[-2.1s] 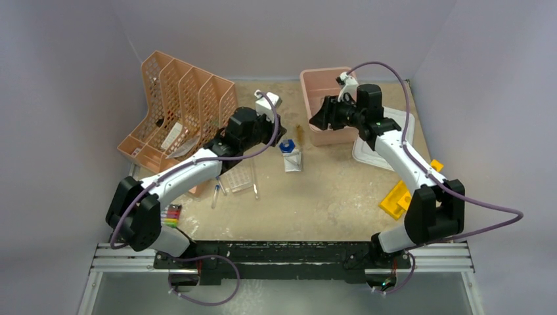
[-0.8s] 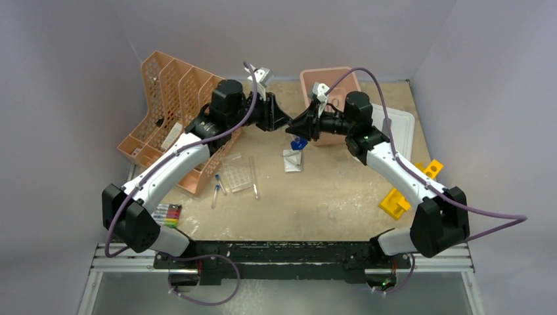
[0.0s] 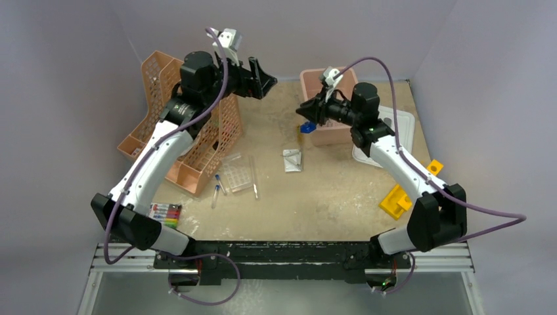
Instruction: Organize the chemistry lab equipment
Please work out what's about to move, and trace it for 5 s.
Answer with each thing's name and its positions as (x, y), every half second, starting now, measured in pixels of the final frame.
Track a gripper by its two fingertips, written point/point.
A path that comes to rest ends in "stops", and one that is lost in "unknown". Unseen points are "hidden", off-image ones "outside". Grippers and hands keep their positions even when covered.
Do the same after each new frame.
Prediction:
graduated cylinder with blue base: (306, 117) (333, 92) (333, 105) (330, 118) (327, 121) (327, 123) (330, 125) (331, 125) (331, 125) hidden hidden
robot's left gripper: (254, 73)/(276, 80) (247, 75)/(271, 82) (253, 90)/(275, 95) (254, 87)/(276, 91) (260, 90)/(281, 91) (261, 88)/(282, 88) (257, 89)/(278, 88) (243, 90)/(267, 88) (217, 95)/(242, 91) (216, 102)/(238, 96) (218, 102)/(240, 97)
robot's right gripper: (297, 109)/(300, 106) (329, 85)/(333, 85) (331, 111)/(335, 111) (324, 110)/(327, 110) (317, 110)/(320, 110) (317, 112)/(321, 113) (314, 108)/(324, 110) (320, 85)/(331, 87) (286, 126)/(290, 125) (297, 150)/(301, 149) (290, 158)/(295, 156)

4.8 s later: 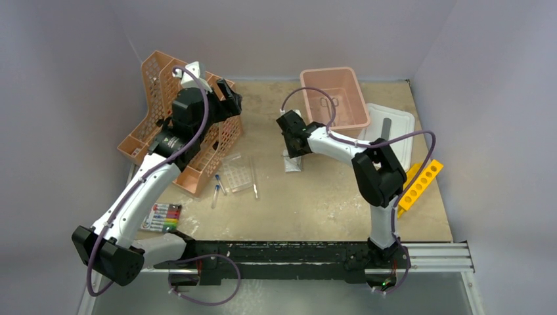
clay triangle: (293, 157) hidden hidden hidden (291, 116) (316, 98) (326, 97) (325, 105) (325, 107) hidden (325, 107)
robot's left gripper: (217, 102)/(240, 96) (219, 102)/(241, 96) (220, 102)/(241, 95) (220, 101)/(241, 95) (220, 99)/(242, 93) (232, 96)/(252, 91) (255, 95)/(274, 96) (258, 98)/(277, 101) (253, 100)/(273, 102) (234, 102)/(255, 100) (220, 102)/(241, 97)
robot's right gripper: (294, 154)/(300, 152) (288, 161)/(293, 158) (290, 163)/(292, 161) (281, 157)/(282, 156) (291, 116)/(292, 115) (325, 85)/(326, 85) (320, 98)/(321, 98) (316, 102)/(319, 102) (316, 97)/(322, 97) (284, 118)/(294, 114) (278, 160)/(291, 154)

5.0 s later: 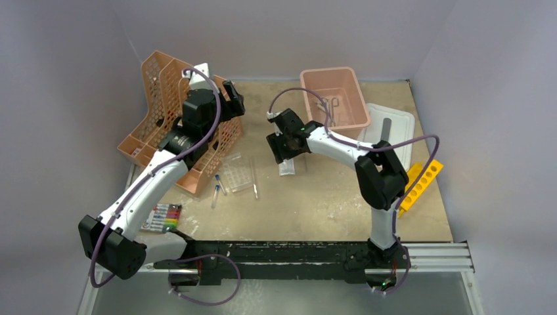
small plastic bag of white powder: (286, 164) (286, 164) (287, 163) (285, 157) (283, 143) (283, 130) (282, 120) (283, 113) (284, 107) (285, 101) (303, 94)
robot's left gripper: (220, 101)/(241, 96) (221, 109)/(242, 104) (222, 110)/(243, 105) (228, 124)/(247, 119) (250, 130)/(264, 123) (269, 123)/(276, 120) (275, 121)/(279, 119) (278, 116)/(280, 115) (279, 106)/(279, 106) (282, 95)/(283, 94) (277, 96)/(282, 93)
robot's right gripper: (278, 160)/(290, 154) (282, 167)/(293, 163) (285, 166)/(290, 165) (288, 164)/(289, 164) (278, 139)/(280, 139) (281, 127)/(282, 127) (280, 122)/(281, 122) (278, 123)/(279, 122) (282, 119)/(295, 116) (286, 105)/(289, 104) (293, 103)/(293, 103)

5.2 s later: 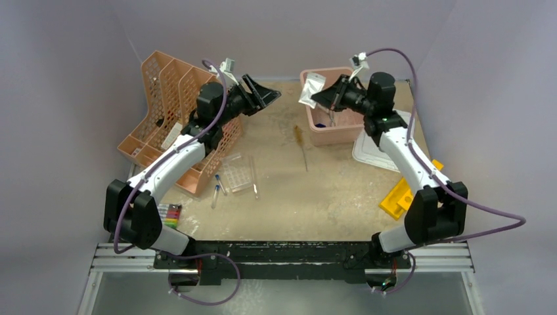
small plastic bag of white powder: (312, 90) (330, 99) (325, 109) (322, 110) (320, 110) (319, 110) (319, 110) (319, 110) (319, 110) hidden (319, 110)
brown test tube brush: (303, 148) (303, 148) (303, 148) (303, 148) (303, 148) (303, 148) (303, 148) (302, 148) (296, 142) (298, 102) (339, 85)
robot's left gripper: (270, 98)/(279, 93) (260, 103)/(273, 100) (259, 103)/(273, 103) (257, 105)/(271, 105) (240, 100)/(256, 98) (202, 96)/(220, 88) (204, 99)/(221, 91) (206, 100)/(224, 93) stops
robot's right gripper: (312, 96)/(312, 96) (331, 106)/(331, 106) (326, 114)/(326, 114) (321, 111)/(330, 112) (310, 104)/(322, 102) (290, 150)/(302, 146) (298, 149)/(304, 147) (299, 149)/(303, 147) (294, 149)/(294, 149) (298, 102)/(298, 102) (343, 93)/(343, 93)

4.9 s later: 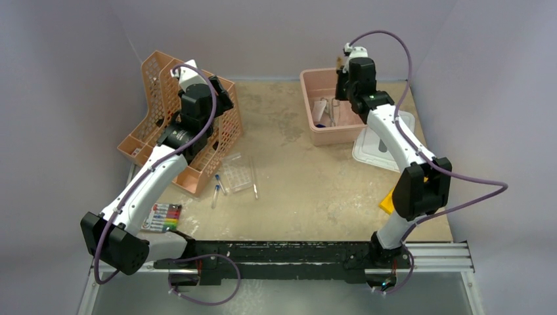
brown test tube brush: (340, 80) (337, 98) (335, 111) (335, 111) (335, 111) (335, 111) (335, 111) (335, 111) (335, 111) (335, 111) hidden
long glass test tube: (254, 178) (254, 178) (254, 178) (254, 178) (254, 178) (254, 178) (254, 178) (258, 178) (266, 177) (278, 148) (289, 138)
robot's left gripper: (208, 99)/(225, 92) (214, 100)/(231, 94) (218, 101)/(235, 95) (218, 104)/(236, 98) (197, 121)/(219, 112) (195, 132)/(215, 122) (195, 137)/(215, 127) (195, 141)/(216, 131) (199, 144)/(219, 135) (233, 142)/(250, 137) (282, 137)/(293, 137)
robot's right gripper: (338, 88)/(338, 88) (338, 116)/(338, 116) (337, 107)/(343, 106) (328, 84)/(337, 83) (268, 135)/(280, 131) (250, 159)/(262, 155) (248, 163)/(257, 160) (252, 162)/(256, 161) (260, 162)/(263, 161) (277, 132)/(280, 132) (290, 111)/(293, 111)

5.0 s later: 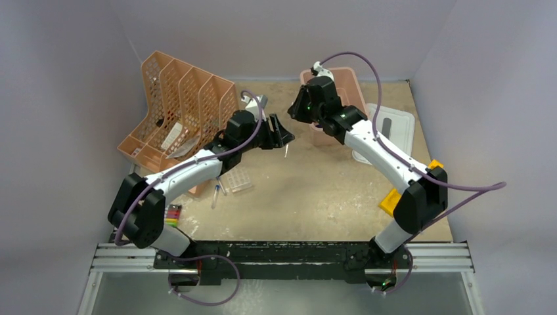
long glass test tube: (289, 138) (291, 135) (299, 120) (299, 123) (300, 124) (308, 120) (367, 130) hidden hidden hidden hidden
robot's left gripper: (282, 137)/(293, 137) (294, 135)/(297, 135) (297, 128)/(300, 130) (296, 131)/(299, 134) (297, 130)/(300, 132) (295, 125)/(307, 133) (294, 122)/(308, 127) (292, 129)/(306, 133) (290, 133)/(304, 137) stops
robot's right gripper: (290, 110)/(294, 111) (294, 107)/(300, 108) (302, 102)/(315, 109) (307, 107)/(310, 109) (304, 109)/(308, 112) (314, 106)/(317, 108) (377, 103)/(382, 104) (420, 122)/(425, 124) (446, 148)/(450, 152) (453, 153)/(456, 157) (456, 150)/(459, 154)

